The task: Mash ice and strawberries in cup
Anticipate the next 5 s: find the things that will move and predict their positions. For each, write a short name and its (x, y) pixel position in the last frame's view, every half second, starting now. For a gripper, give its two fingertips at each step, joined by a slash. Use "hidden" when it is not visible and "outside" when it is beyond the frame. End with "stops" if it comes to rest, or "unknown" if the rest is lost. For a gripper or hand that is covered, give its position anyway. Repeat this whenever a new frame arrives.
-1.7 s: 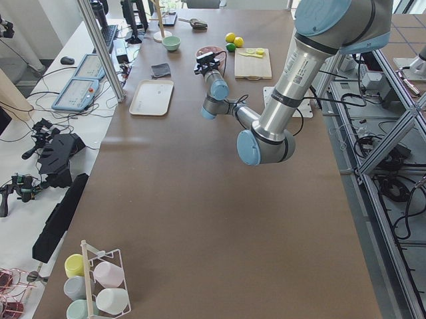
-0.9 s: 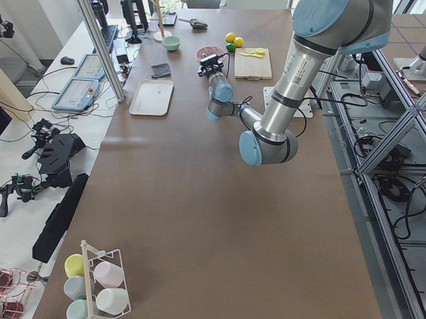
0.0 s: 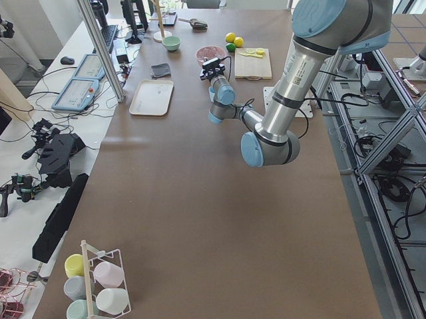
robot's left gripper: (205, 66)/(210, 64) (205, 67)/(210, 65) (205, 69)/(210, 67) (208, 70)/(212, 68) (206, 66)/(210, 64) (200, 63)/(205, 61) (202, 65)/(206, 63) (202, 68)/(206, 66) (203, 70)/(207, 68) (206, 66)/(210, 64) (196, 54)/(201, 52)

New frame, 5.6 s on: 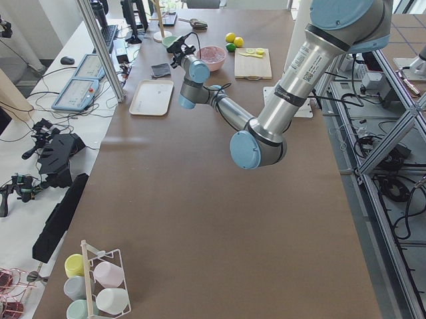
steel muddler with black tip: hidden hidden hidden hidden (171, 216) (182, 229) (190, 237) (192, 239) stops
robot's left gripper: (175, 54)/(179, 51) (153, 79)/(157, 74) (139, 131)/(142, 125) (144, 176)/(145, 169) (149, 206)/(152, 200) (164, 228)/(167, 222) (176, 238)/(179, 232) (179, 241)/(181, 235) (172, 242)/(178, 225) (159, 228)/(166, 207) (143, 205)/(151, 184)
robot's right gripper: outside outside outside outside outside outside outside outside outside (196, 2)/outside (194, 10)/(190, 4)

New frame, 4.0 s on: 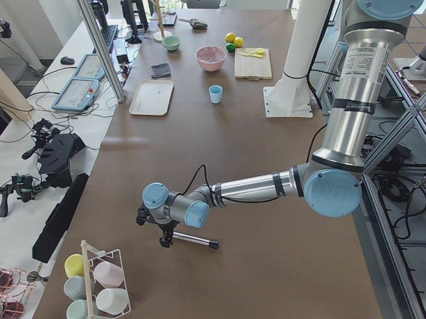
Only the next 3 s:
robot's left gripper: (172, 242)/(178, 225) (159, 228)/(166, 207) (143, 205)/(151, 184) (131, 180)/(140, 160) (131, 180)/(139, 160) (136, 192)/(143, 171) (138, 200)/(144, 179)
robot's right gripper: outside (196, 2)/outside (194, 10)/(190, 4) (189, 7)/(186, 0) (189, 2)/outside stops

